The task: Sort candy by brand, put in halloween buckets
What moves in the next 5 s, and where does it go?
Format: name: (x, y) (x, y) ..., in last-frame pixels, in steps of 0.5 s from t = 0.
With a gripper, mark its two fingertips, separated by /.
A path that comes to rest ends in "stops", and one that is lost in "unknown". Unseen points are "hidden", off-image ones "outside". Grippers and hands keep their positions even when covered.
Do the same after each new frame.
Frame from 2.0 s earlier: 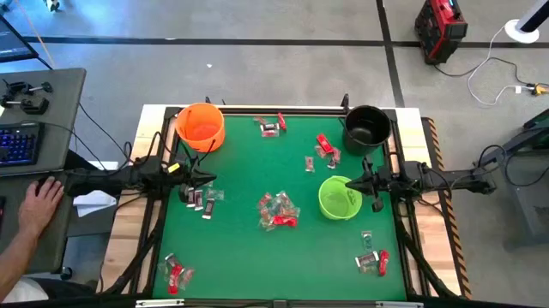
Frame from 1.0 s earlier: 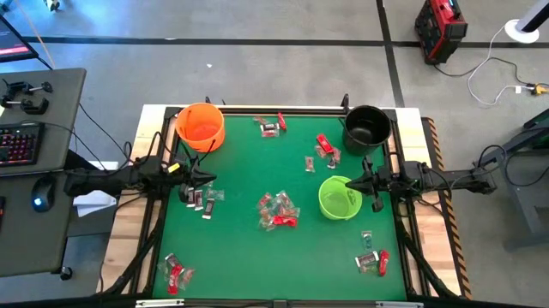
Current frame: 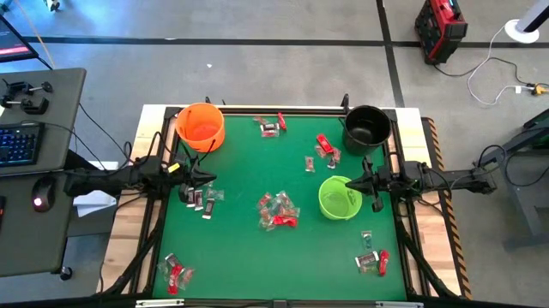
clear-wrapped candy: (214, 194) (214, 194) (214, 194) (214, 194) (214, 194) (217, 194) (221, 196) hidden hidden (213, 205) (208, 142)
robot's left gripper: (216, 178)/(216, 178) (215, 176)/(215, 176) (221, 155)/(221, 155) (224, 175)/(227, 184) (219, 184)/(220, 195) (223, 191)/(223, 195) (224, 173)/(224, 174) (223, 191)/(219, 202) (228, 195)/(223, 206) (227, 190)/(227, 191) (215, 123)/(215, 123)

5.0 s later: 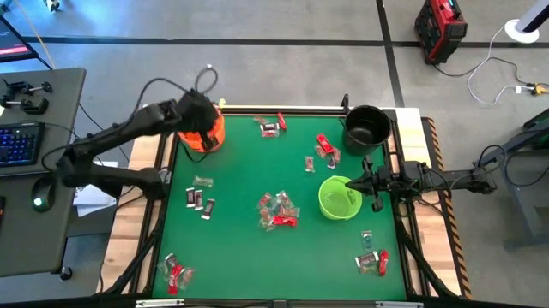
clear-wrapped candy: (208, 142) hidden hidden (203, 131) stops
robot's left gripper: (215, 123)/(215, 123) (207, 120)/(211, 125) (207, 172)/(208, 184) (190, 251)/(194, 260) (184, 269)/(193, 277) (187, 271)/(197, 279) (194, 273)/(195, 273) (223, 169)/(223, 169) (205, 123)/(206, 123) (205, 118)/(211, 123) (207, 112)/(216, 118)

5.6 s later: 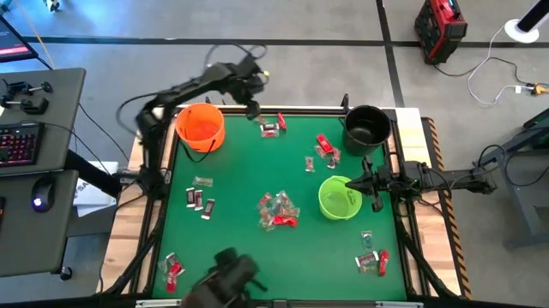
clear-wrapped red candy: (260, 121) (259, 121) (258, 121) (257, 121) hidden hidden hidden hidden (205, 132) stops
robot's left gripper: (250, 102)/(255, 111) (261, 117)/(264, 126) (260, 116)/(262, 122) (260, 113)/(260, 113) (239, 121)/(239, 121) (202, 124)/(202, 124) (200, 121)/(207, 125) (238, 152)/(240, 163) (259, 188)/(265, 196) (265, 191)/(271, 198) (271, 191)/(271, 192)

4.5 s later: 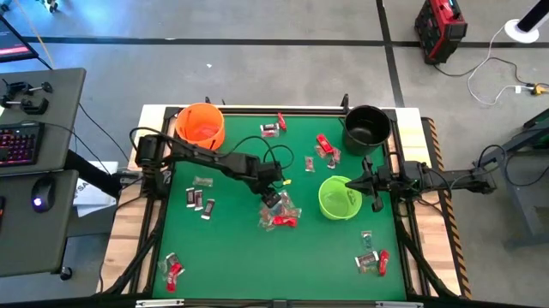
clear-wrapped red candy: (264, 201) (266, 200) hidden hidden hidden (213, 131) (213, 131) (213, 131) hidden hidden hidden
clear-wrapped candy: (202, 181) (202, 181) (202, 181) (202, 181) (202, 181) (202, 181) (202, 181) (210, 182) (218, 175) (211, 158) (204, 140)
robot's left gripper: (265, 191)/(271, 198) (271, 191)/(271, 192) (228, 124)/(228, 124) (192, 125)/(195, 126) (211, 133)/(218, 140) (199, 176)/(202, 185) (203, 179)/(205, 188) (206, 183)/(207, 185) (226, 135)/(226, 135) (193, 109)/(195, 110) (207, 119)/(214, 122)

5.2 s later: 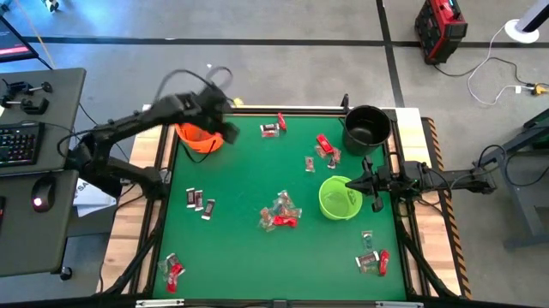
clear-wrapped red candy: (270, 133) (270, 133) (270, 133) hidden (270, 128) (240, 119) hidden hidden (207, 133) stops
robot's left gripper: (229, 130)/(236, 134) (258, 124)/(264, 129) (263, 128)/(269, 133) (264, 131)/(269, 136) (266, 132)/(266, 132) (239, 102)/(239, 102) (199, 123)/(199, 124) (214, 118)/(220, 120) (264, 174)/(267, 179) (277, 194)/(281, 200) (279, 200)/(282, 206)

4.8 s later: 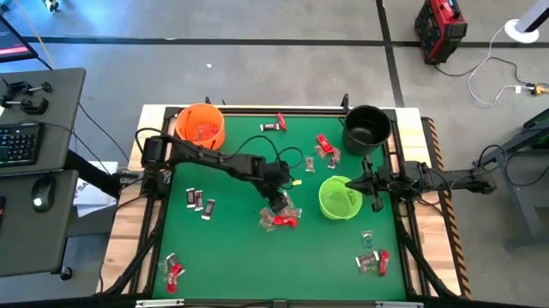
clear-wrapped candy: (274, 210) (274, 208) hidden hidden hidden hidden hidden hidden hidden hidden (206, 130)
clear-wrapped red candy: (310, 163) (310, 163) (310, 163) (310, 163) (310, 163) (310, 163) (310, 163) (310, 163) (308, 157) (283, 135) (250, 111)
robot's left gripper: (278, 198)/(281, 204) (278, 196)/(278, 197) (232, 117)/(232, 117) (202, 123)/(202, 123) (200, 120)/(207, 122) (241, 128)/(247, 130) (290, 154)/(295, 159) (306, 161)/(312, 165) (306, 164)/(309, 167) (294, 116)/(294, 116) (220, 111)/(220, 111)

